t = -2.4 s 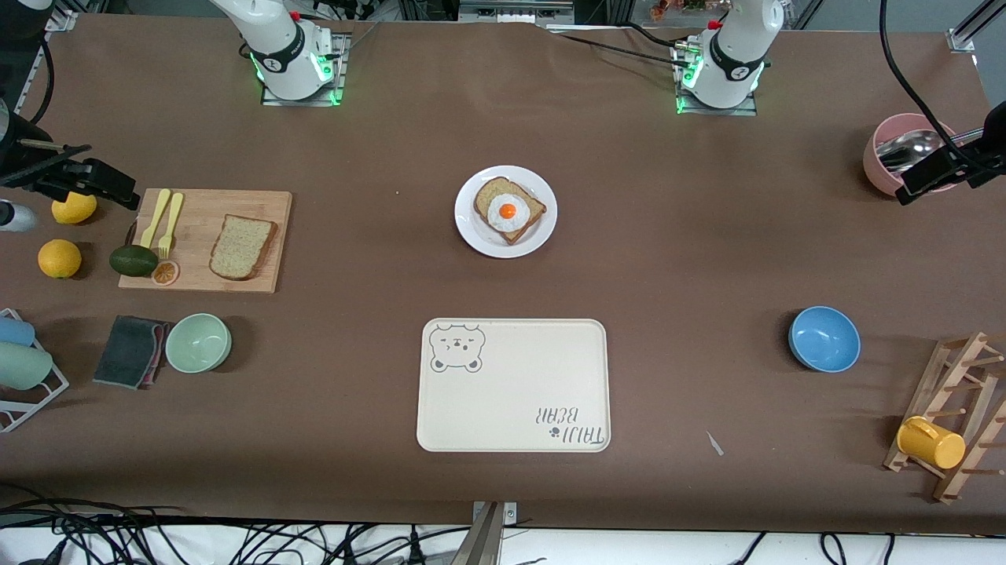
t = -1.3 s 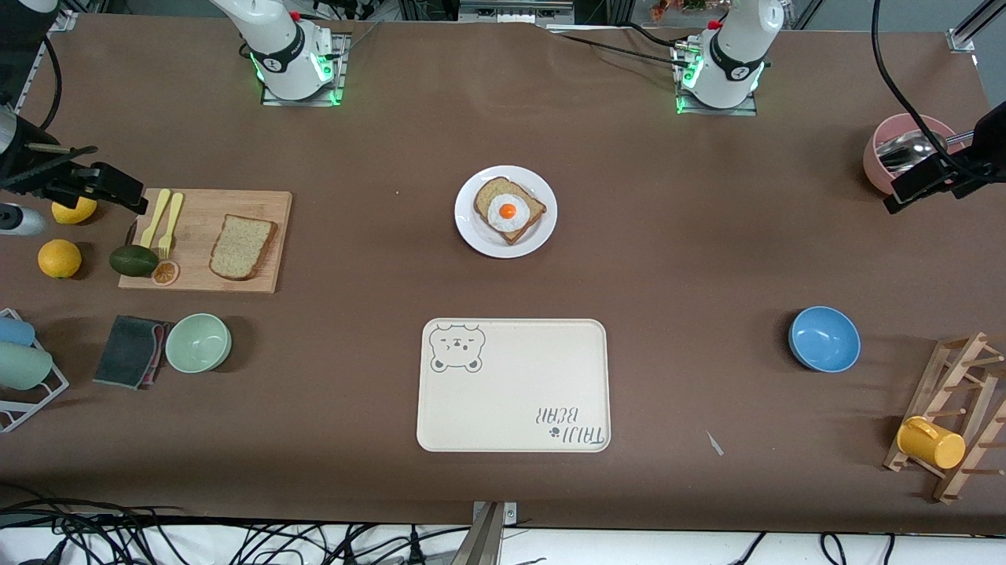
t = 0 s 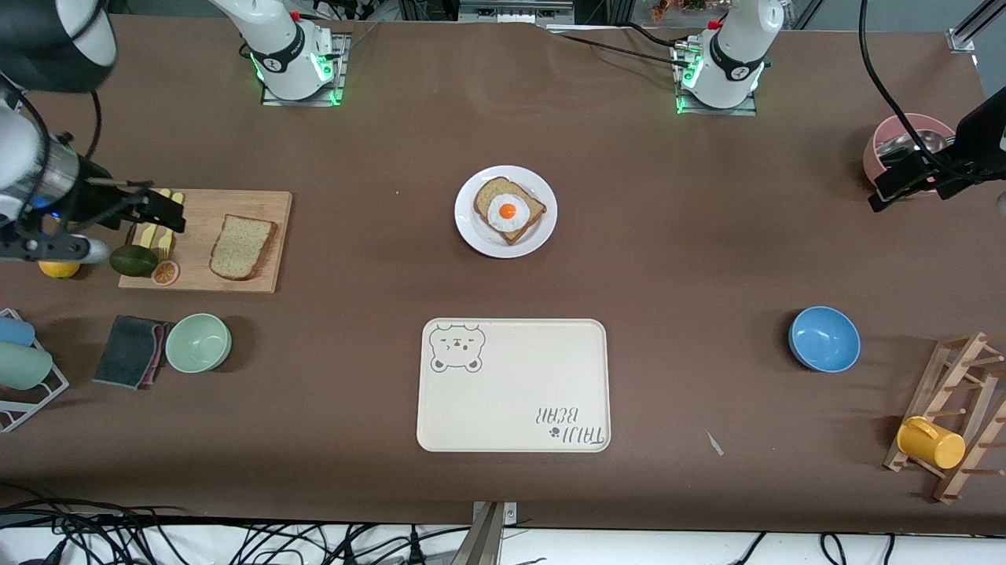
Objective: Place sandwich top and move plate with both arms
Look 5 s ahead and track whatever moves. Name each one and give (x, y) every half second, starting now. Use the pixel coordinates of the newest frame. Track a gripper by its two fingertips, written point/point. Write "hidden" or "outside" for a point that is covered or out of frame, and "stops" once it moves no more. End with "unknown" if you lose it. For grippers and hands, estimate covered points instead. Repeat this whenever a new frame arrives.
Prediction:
robot's left gripper: (874, 205)/(936, 194) (879, 203)/(941, 191) (876, 198)/(939, 187) (878, 193)/(942, 182) (869, 190)/(933, 180) (865, 186)/(929, 176) (878, 187)/(941, 175) stops
robot's right gripper: (122, 224)/(181, 227) (181, 251)/(230, 257) (209, 271)/(249, 281) (214, 268)/(253, 281) (223, 262)/(258, 276) (230, 258)/(263, 271) (233, 254)/(264, 266) (239, 251)/(261, 260) (242, 250)/(261, 257) (243, 250)/(262, 257) (251, 252)/(257, 255)

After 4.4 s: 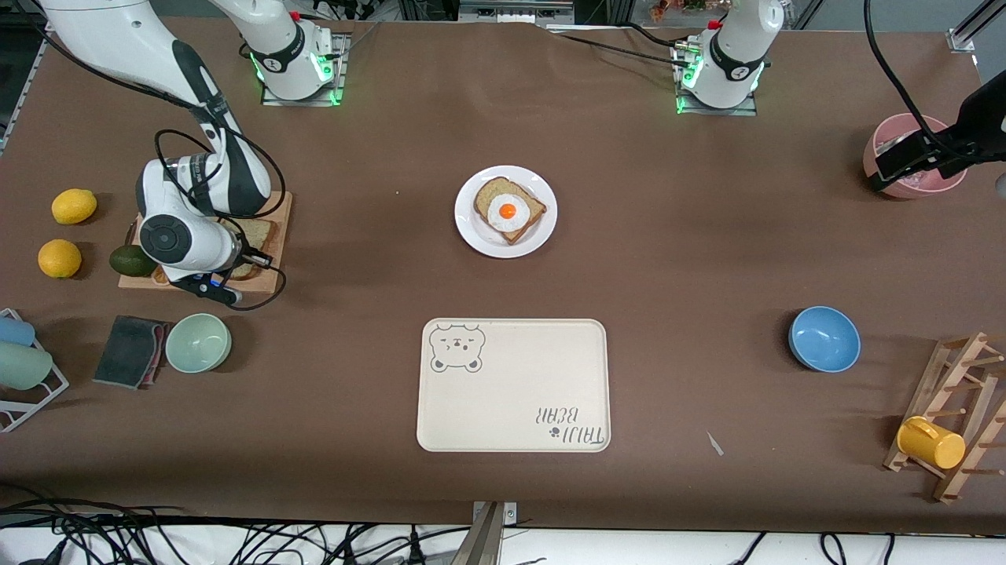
plain bread slice: (242, 246) (240, 246) (234, 246) (212, 243) hidden (423, 231) (468, 223) (486, 218) (494, 213) (499, 210) (501, 210)
robot's right gripper: (243, 250)/(262, 257) (249, 252)/(259, 255) (249, 250)/(253, 251) (231, 247)/(234, 248) (298, 250)/(301, 251) (411, 220)/(413, 219) (493, 202)/(496, 202) (503, 202)/(506, 201) (515, 198)/(517, 198) (518, 195)/(522, 194) (509, 194)/(534, 191)

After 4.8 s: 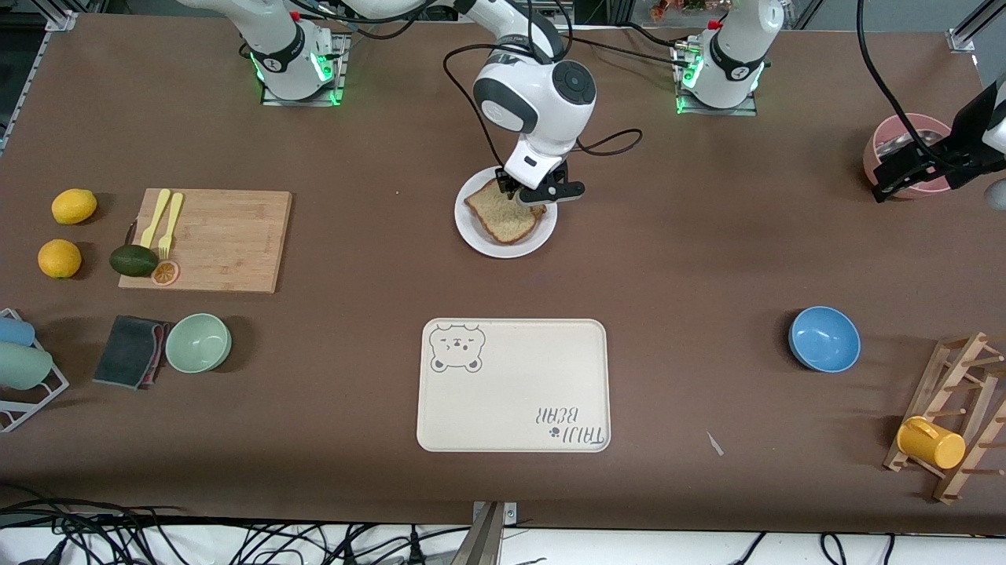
robot's left gripper: (878, 195)/(946, 183) (878, 195)/(946, 183) (885, 193)/(950, 180) (885, 188)/(950, 174) (906, 189)/(969, 173) (872, 220)/(932, 206) (819, 246)/(872, 236) (834, 234)/(888, 220) (772, 251)/(816, 238) (700, 255)/(732, 253) (625, 233)/(653, 238)
robot's right gripper: (510, 194)/(531, 191) (492, 204)/(530, 204) (389, 241)/(444, 250) (285, 229)/(343, 246) (164, 233)/(222, 250) (87, 201)/(150, 208) (117, 194)/(178, 199) (128, 195)/(189, 198) (128, 205)/(190, 209) (123, 203)/(185, 207) (114, 198)/(178, 203)

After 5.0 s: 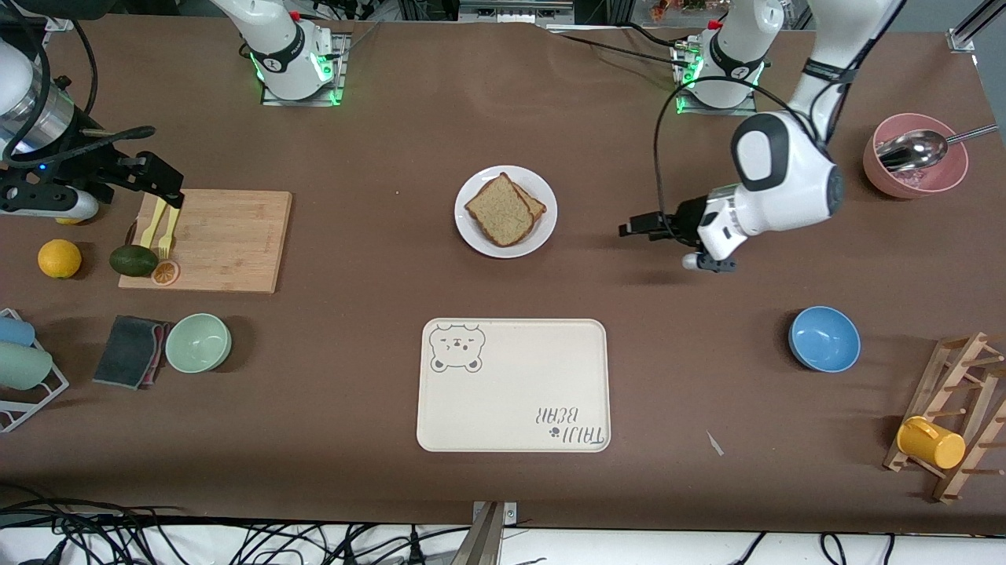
plain bread slice: (501, 210) (501, 210) (501, 210) (501, 210) (501, 210) (500, 210) (497, 212) (491, 228) (496, 267) (514, 322) (523, 368)
white plate: (506, 210) (506, 210) (506, 210) (506, 210) (506, 210) (504, 210) (503, 211) (500, 217) (502, 256) (517, 307) (525, 352)
bread slice with fried egg: (509, 210) (509, 210) (509, 210) (509, 210) (509, 210) (507, 210) (506, 210) (502, 213) (503, 251) (517, 301) (523, 345)
robot's left gripper: (620, 232)/(647, 236) (580, 230)/(605, 232) (554, 223)/(574, 233) (545, 222)/(563, 233) (537, 219)/(551, 228) (539, 221)/(546, 226) (540, 223)/(542, 224) (539, 226)/(540, 227) (545, 262)/(546, 262) (565, 304)/(566, 305) (571, 351)/(572, 351)

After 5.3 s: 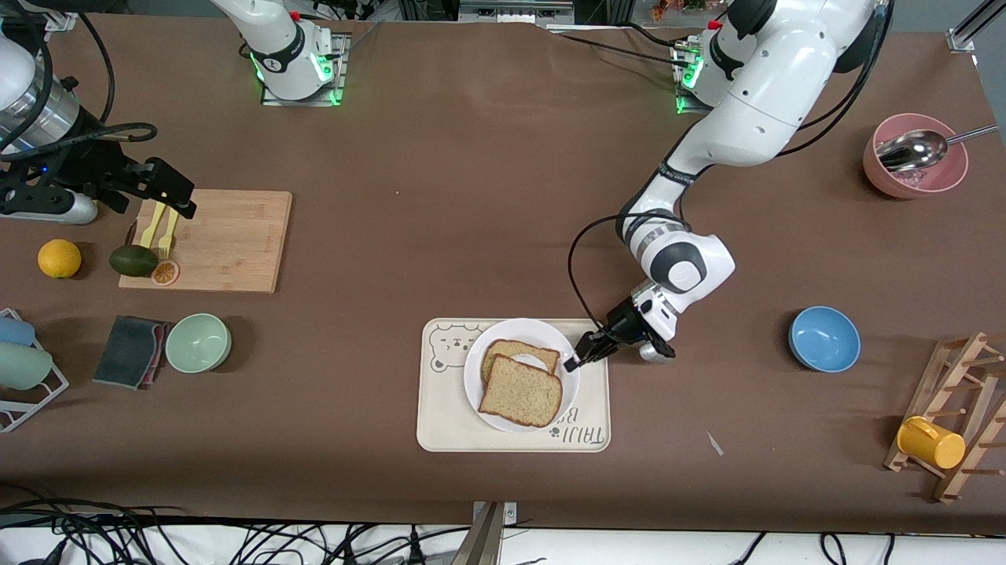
robot's left gripper: (565, 369)/(566, 369) (564, 379)/(565, 379) (562, 380)/(572, 381) (572, 360)/(590, 363) (602, 315)/(624, 322) (624, 272)/(650, 283) (672, 272)/(704, 293) (725, 247)/(757, 279) (753, 237)/(791, 263) (757, 248)/(804, 257) (793, 251)/(848, 248)
robot's right gripper: (128, 208)/(190, 213) (143, 215)/(206, 217) (158, 214)/(222, 216) (158, 220)/(222, 223) (171, 240)/(233, 244) (180, 204)/(246, 209) (197, 247)/(258, 253) (169, 219)/(232, 225) (136, 226)/(197, 236) (97, 222)/(157, 236) (98, 211)/(156, 222)

